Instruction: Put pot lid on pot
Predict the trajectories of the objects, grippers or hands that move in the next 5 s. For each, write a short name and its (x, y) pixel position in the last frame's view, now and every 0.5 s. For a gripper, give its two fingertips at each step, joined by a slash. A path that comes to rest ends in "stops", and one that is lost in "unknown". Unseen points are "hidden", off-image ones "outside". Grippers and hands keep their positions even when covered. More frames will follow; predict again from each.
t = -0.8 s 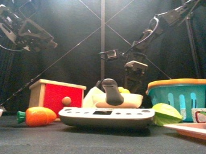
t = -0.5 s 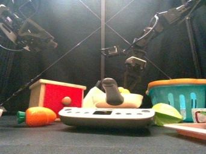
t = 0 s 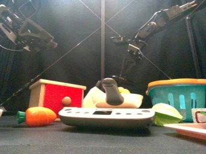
dark pot lid: (119, 79) (116, 86) hidden hidden hidden hidden hidden hidden hidden hidden hidden
robot's left gripper: (58, 45)/(50, 35) (58, 46)/(50, 35) (58, 47)/(50, 37) (58, 47)/(51, 37) (57, 48)/(50, 38) (57, 48)/(50, 38) (57, 48)/(50, 38) (57, 49)/(50, 39) (57, 50)/(49, 40) stops
robot's right gripper: (120, 76)/(122, 78) (117, 77)/(120, 78) (116, 87)/(121, 89) (116, 95)/(120, 95) (116, 97)/(121, 98) (119, 99)/(123, 100) (121, 100)/(125, 100) (122, 99)/(126, 100) (121, 97)/(125, 97) (122, 97)/(125, 97) (123, 99)/(127, 99)

